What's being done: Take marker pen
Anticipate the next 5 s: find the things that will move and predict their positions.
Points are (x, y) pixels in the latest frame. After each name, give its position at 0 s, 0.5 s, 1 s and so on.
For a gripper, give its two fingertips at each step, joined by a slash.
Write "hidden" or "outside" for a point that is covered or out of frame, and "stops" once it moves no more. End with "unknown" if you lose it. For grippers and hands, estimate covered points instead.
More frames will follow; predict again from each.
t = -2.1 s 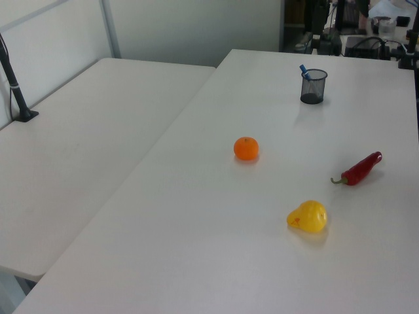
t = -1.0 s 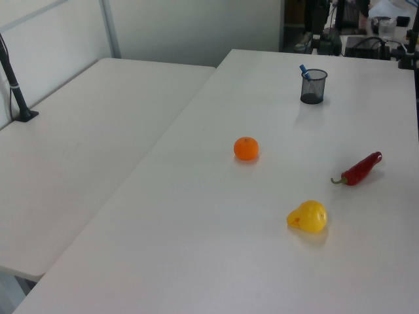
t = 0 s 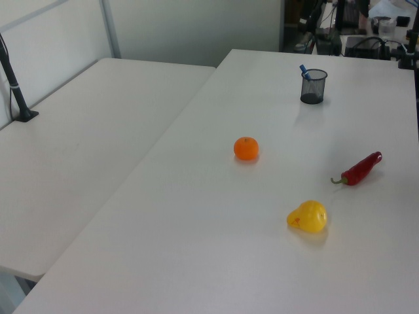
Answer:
blue and white marker pen: (311, 82) (311, 82) (311, 82) (311, 82) (311, 82) (311, 82) (311, 82) (311, 80) (311, 77) (314, 58) (310, 47)
gripper: (287, 24)/(280, 34) (289, 17)/(279, 26) (292, 28)/(283, 38) (286, 44)/(281, 54) (283, 56)/(279, 63) (284, 63)/(280, 70) (284, 66)/(281, 72) (283, 70)/(282, 73) (283, 66)/(282, 69) (285, 47)/(284, 50) (286, 30)/(285, 32)

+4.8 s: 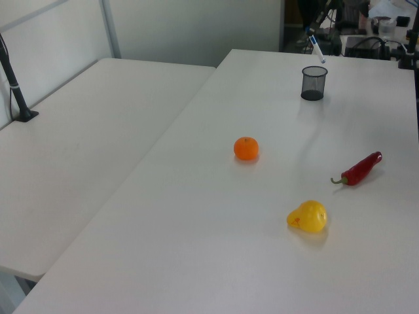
blue and white marker pen: (316, 46) (303, 47) (285, 73) (276, 114) (277, 155) (276, 178) (272, 185) (272, 189) (272, 192) stops
gripper: (288, 35)/(287, 38) (278, 30)/(277, 32) (256, 55)/(254, 57) (247, 101)/(245, 103) (247, 148)/(245, 151) (245, 168)/(244, 170) (237, 177)/(236, 179) (235, 183)/(234, 186) (237, 187)/(235, 191) (239, 177)/(232, 194) (246, 152)/(238, 169)

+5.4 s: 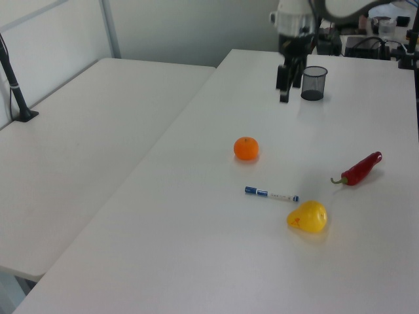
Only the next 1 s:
gripper: (274, 94)/(264, 107) (305, 52)/(291, 64) (307, 44)/(298, 54)

